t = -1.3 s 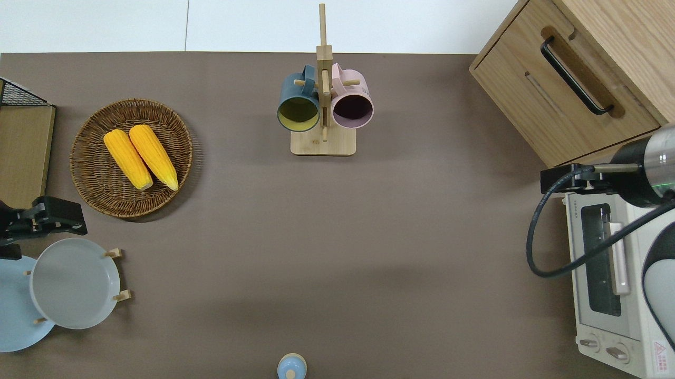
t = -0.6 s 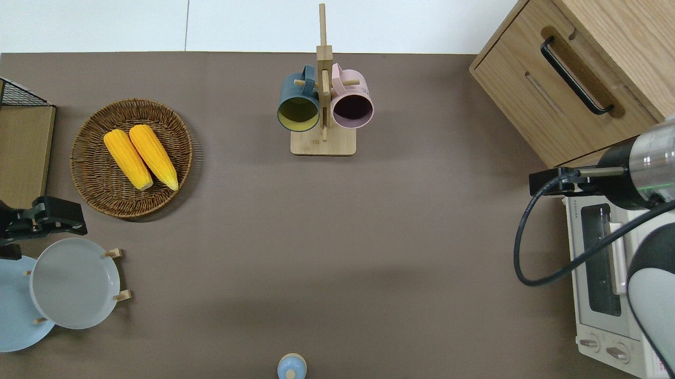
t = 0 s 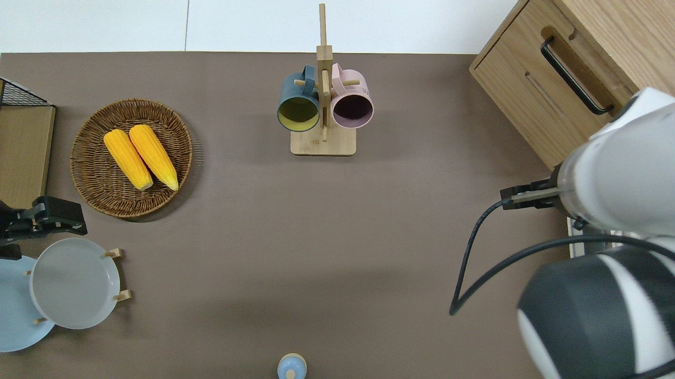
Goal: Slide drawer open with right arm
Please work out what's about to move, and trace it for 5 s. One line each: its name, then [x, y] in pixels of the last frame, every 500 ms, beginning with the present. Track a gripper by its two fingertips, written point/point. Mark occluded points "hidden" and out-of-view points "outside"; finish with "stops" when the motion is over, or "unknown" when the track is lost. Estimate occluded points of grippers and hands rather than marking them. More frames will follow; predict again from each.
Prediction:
wooden drawer with black handle: [639, 34] [639, 34] [639, 34] [639, 34] [639, 34] [639, 34] [639, 34] [639, 34] [634, 37] [620, 48] [595, 67]
small green carton: hidden hidden hidden hidden hidden hidden hidden hidden hidden [597, 82] [572, 100]
robot's right gripper: [589, 189]/[523, 198] [569, 169]/[506, 187] [556, 137]/[505, 162] [537, 111]/[498, 132] [551, 88]/[513, 107] [567, 69]/[530, 90] [581, 55]/[547, 78] [593, 49]/[566, 68] [582, 54]/[567, 65] [568, 64]/[554, 74] [539, 86]/[526, 95]

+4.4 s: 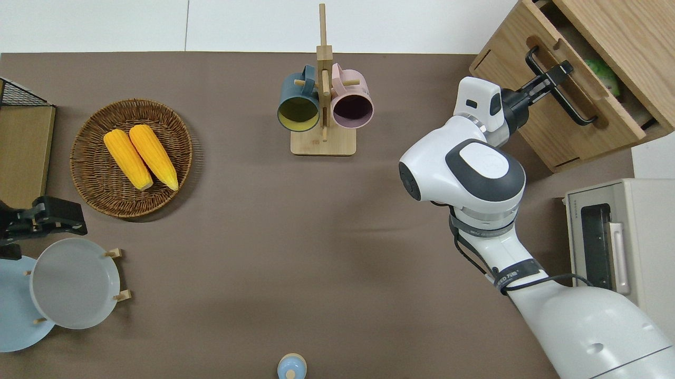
wooden drawer with black handle: [624, 44] [600, 63] [576, 81] [555, 98] [539, 110] [536, 112] stops
small green carton: [602, 78] [577, 96] [552, 114] [530, 131] [515, 145] [511, 146] stops
robot's right gripper: [571, 62]/[557, 72] [546, 81]/[533, 90] [515, 104]/[503, 113] [493, 122]/[482, 130] [470, 142]/[459, 149] [468, 149]/[446, 162] [447, 176]/[424, 189] [445, 189]/[418, 202] [450, 217]/[406, 230] [505, 228]/[443, 236] [581, 229]/[514, 231]

